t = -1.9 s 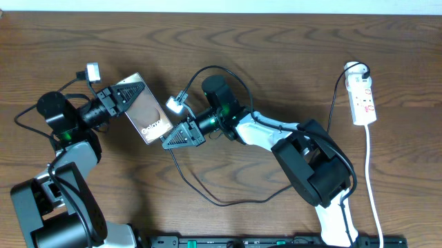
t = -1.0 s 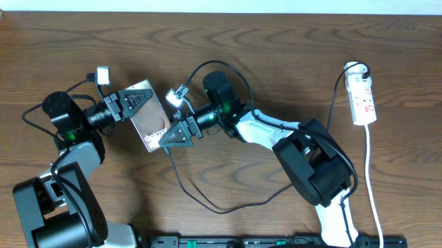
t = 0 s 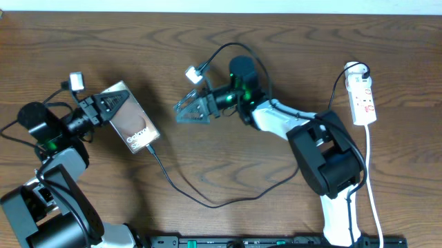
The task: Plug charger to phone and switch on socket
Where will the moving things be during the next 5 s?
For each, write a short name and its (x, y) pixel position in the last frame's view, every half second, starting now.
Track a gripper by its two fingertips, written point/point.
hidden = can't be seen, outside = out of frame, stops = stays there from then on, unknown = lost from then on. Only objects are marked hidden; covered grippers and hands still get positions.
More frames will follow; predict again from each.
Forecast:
Galaxy smartphone: (131, 117) (126, 117) (126, 117) (129, 123) (133, 130) (131, 144) (131, 150) (128, 151) stops
black charger cable: (285, 180) (285, 178) (285, 178) (287, 181) (290, 183) (292, 186) stops
robot's left gripper: (125, 97)/(125, 97) (119, 98)/(119, 97) (119, 98)/(119, 97) (118, 97)/(118, 96) (116, 113)/(116, 112) (114, 138)/(114, 137) (114, 145)/(114, 143) (111, 145)/(111, 144) (106, 145)/(106, 144) stops
robot's right gripper: (178, 116)/(177, 108) (206, 81)/(211, 84) (215, 83)/(234, 93) (234, 73)/(263, 78) (236, 78)/(270, 79) (226, 89)/(261, 86) (221, 93)/(256, 89) stops

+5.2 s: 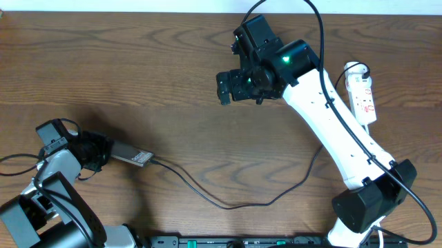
Galaxy smartphone: (125, 151) (127, 150) (129, 147) (132, 144) stops
robot's left gripper: (103, 147)/(105, 141) (103, 148)/(105, 140) (102, 149)/(105, 139) (102, 150)/(105, 139) (99, 153)/(105, 128) (99, 153)/(105, 127) (91, 153)/(98, 127) (99, 121)/(117, 104) (139, 102)/(171, 97) (134, 97)/(171, 94) (132, 97)/(169, 94)
robot's right gripper: (220, 94)/(255, 89) (220, 94)/(255, 89) (220, 94)/(255, 89) (220, 94)/(255, 89) (221, 95)/(256, 90) (221, 95)/(256, 90) (221, 95)/(256, 90) (221, 95)/(256, 90) (222, 96)/(257, 91) (244, 96)/(281, 90) (323, 73)/(362, 78)

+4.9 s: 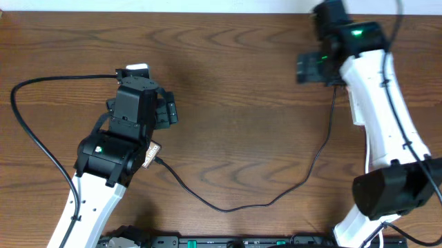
robot's right gripper: (310, 76)/(349, 78) (367, 69)/(404, 79) (371, 74)/(402, 84) (350, 82)/(373, 89) (353, 82)/(377, 88) (355, 80)/(380, 85) (360, 81)/(385, 85) (347, 88)/(370, 93) (346, 87)/(369, 90) stops

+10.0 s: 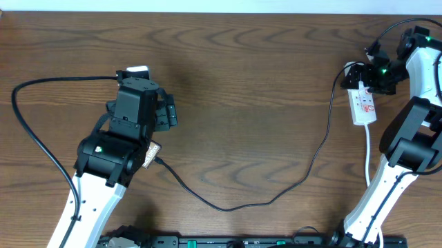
robot's right gripper: (342, 85)/(367, 90) (342, 86)/(367, 90) (342, 86)/(367, 90) (341, 86)/(366, 91) (341, 87)/(366, 91) (340, 87)/(365, 91) (341, 88)/(366, 94) (363, 81)/(392, 93) (386, 71)/(421, 87) stops

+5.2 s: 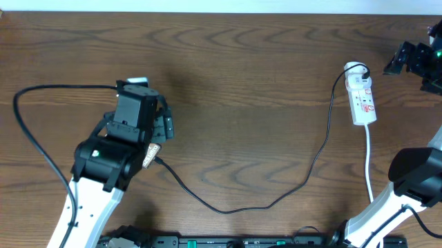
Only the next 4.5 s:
robot's left gripper: (128, 114)/(165, 112) (123, 118)/(160, 114) (125, 125)/(160, 124) (104, 130)/(139, 127) (105, 133)/(140, 134) (98, 133)/(135, 135) (102, 136)/(136, 135) (110, 144)/(142, 141) stops

